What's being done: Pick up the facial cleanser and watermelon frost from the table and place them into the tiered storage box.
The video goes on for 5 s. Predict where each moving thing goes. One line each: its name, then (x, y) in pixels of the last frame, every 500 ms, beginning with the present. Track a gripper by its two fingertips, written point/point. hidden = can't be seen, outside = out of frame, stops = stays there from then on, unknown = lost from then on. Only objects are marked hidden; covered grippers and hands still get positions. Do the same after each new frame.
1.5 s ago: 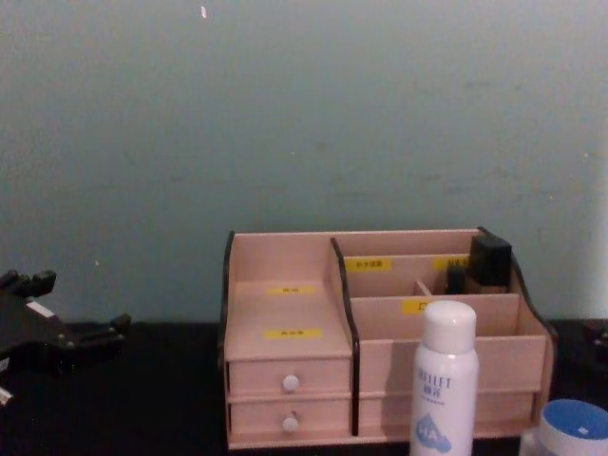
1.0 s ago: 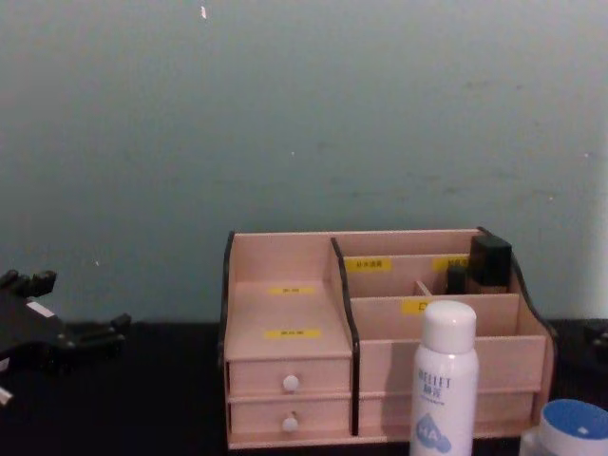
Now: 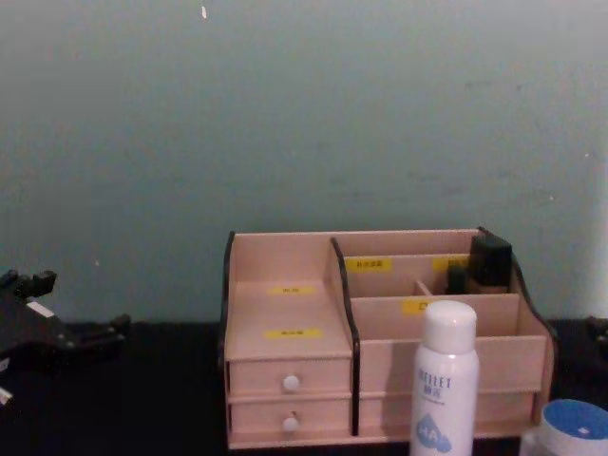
robot's right gripper: (597, 325)/outside outside (550, 372)/outside (492, 410)/(550, 354) (461, 415)/(517, 365) (438, 414)/(494, 369) (424, 403)/(480, 361) (412, 403)/(467, 362) (403, 403)/(459, 363) stops

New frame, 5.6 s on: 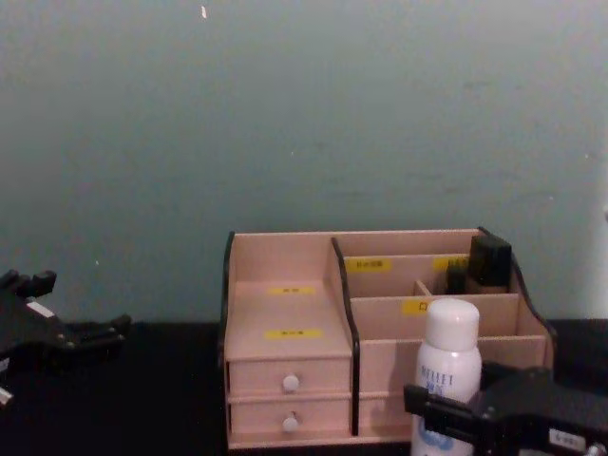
white spray bottle: (447, 398) (447, 389) (450, 334) (452, 255) (450, 209) (437, 202) (424, 204) (416, 211) (410, 220) (406, 237) (406, 256)
robot's right gripper: (414, 395)/(447, 372) (413, 393)/(446, 369) (418, 336)/(450, 316) (424, 230)/(459, 217) (423, 194)/(457, 185) (409, 197)/(443, 188) (396, 197)/(429, 188) (389, 203)/(423, 194) (382, 213)/(415, 203) (381, 233)/(413, 222) (379, 253)/(411, 242)

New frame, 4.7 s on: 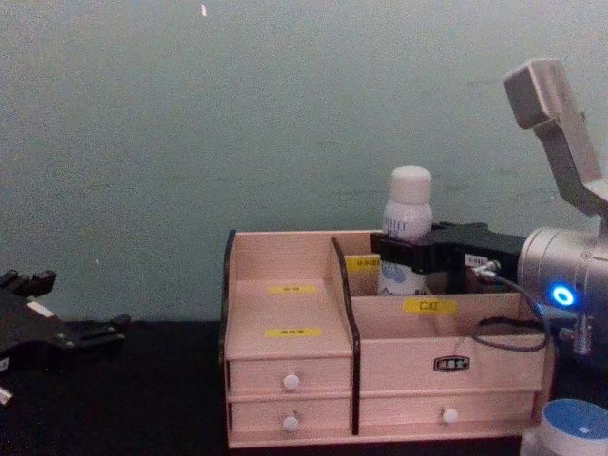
white spray bottle: (406, 246) (406, 262) (407, 269) (403, 269) stops
robot's right gripper: (380, 242)/(412, 231) (379, 260)/(412, 249) (383, 266)/(415, 255) (383, 267)/(416, 256) (374, 271)/(426, 253) (373, 271)/(428, 253) (377, 246)/(434, 228) (421, 212)/(479, 195) (501, 234)/(558, 210) (568, 331)/outside (584, 382)/outside

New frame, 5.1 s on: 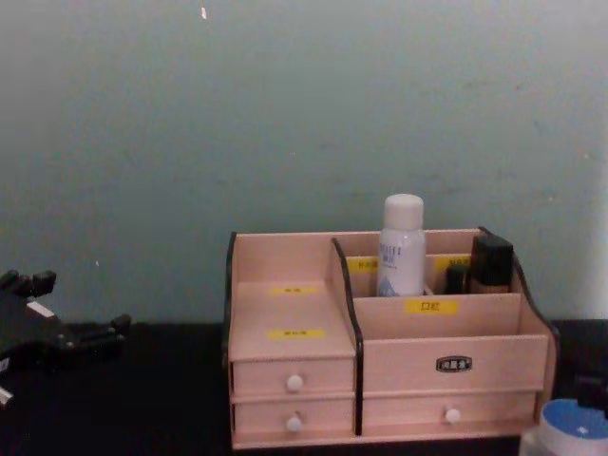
robot's right gripper: (585, 389)/outside (576, 410)/outside (569, 430)/outside (566, 440)/outside (565, 446)/outside (566, 450)/outside (565, 450)/outside (565, 449)/outside (571, 444)/outside (571, 444)/outside (562, 447)/(597, 420)

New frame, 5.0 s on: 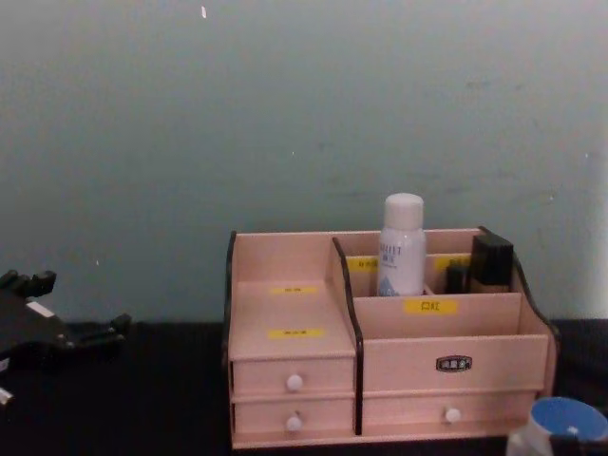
frosted jar with blue lid: (560, 447) (509, 416) (442, 368) (388, 326) (344, 305) (314, 300) (303, 299) (300, 298) (296, 297) (293, 297) (290, 297)
robot's right gripper: (562, 447)/(597, 420) (517, 415)/(546, 385) (442, 360)/(472, 332) (385, 317)/(416, 291) (339, 295)/(371, 273) (306, 288)/(339, 266) (293, 288)/(326, 268) (290, 288)/(323, 270) (286, 288)/(320, 270) stops

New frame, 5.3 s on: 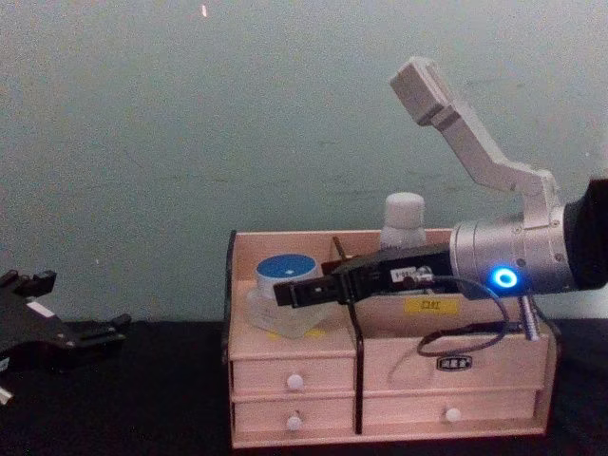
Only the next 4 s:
robot's right gripper: (281, 295)/(325, 273) (279, 296)/(328, 272) (280, 282)/(329, 255) (325, 258)/(374, 230) (497, 296)/(548, 269) outside outside stops

